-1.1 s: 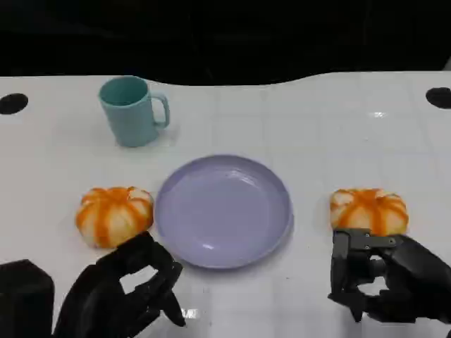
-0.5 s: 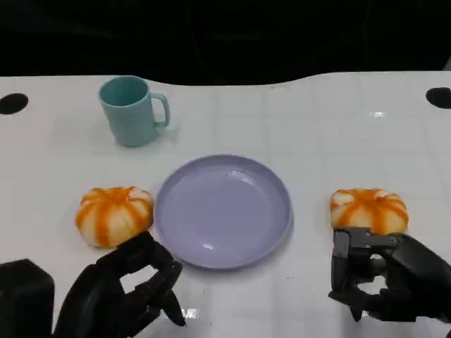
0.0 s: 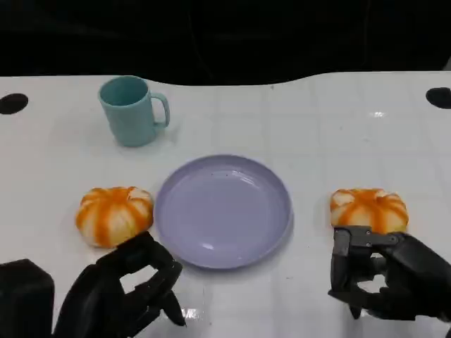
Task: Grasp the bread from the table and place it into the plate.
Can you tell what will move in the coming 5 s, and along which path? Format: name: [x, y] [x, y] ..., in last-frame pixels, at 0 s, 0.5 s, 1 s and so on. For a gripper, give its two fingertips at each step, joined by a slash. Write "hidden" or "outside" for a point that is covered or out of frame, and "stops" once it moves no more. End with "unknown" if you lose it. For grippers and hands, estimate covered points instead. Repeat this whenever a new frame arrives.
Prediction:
orange striped bread roll: [369, 218] [369, 218] [369, 218] [369, 218] [369, 218] [369, 218] [369, 218] [383, 219] [386, 210] [374, 189] [328, 171]
right gripper: [328, 292]/[336, 289] [337, 281]/[313, 238] [351, 282]/[313, 209] [368, 280]/[322, 204] [378, 269]/[329, 205] [378, 264]/[331, 207] [373, 265]/[327, 214] [372, 249]/[345, 225] [367, 231]/[355, 224] [355, 213]/[352, 208] [317, 200]/[312, 196]

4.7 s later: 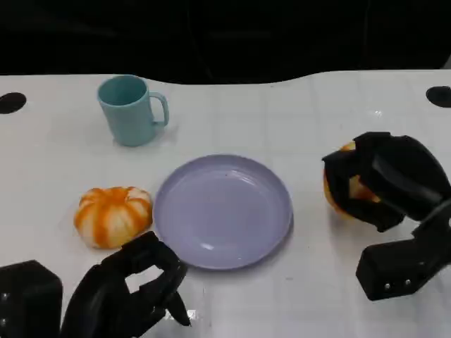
orange striped bread roll: [357, 180] [309, 165] [263, 169] [232, 174] [209, 182] [196, 193] [186, 202] stops
right gripper: [343, 206]/[338, 203] [299, 196]/[295, 192] [254, 199]/[251, 194] [241, 220]/[214, 188] [235, 232]/[193, 181] [240, 233]/[196, 171] [241, 230]/[198, 160] [274, 227]/[243, 189] [315, 265]/[307, 253] [329, 301]/[333, 293] [324, 297]/[330, 292]

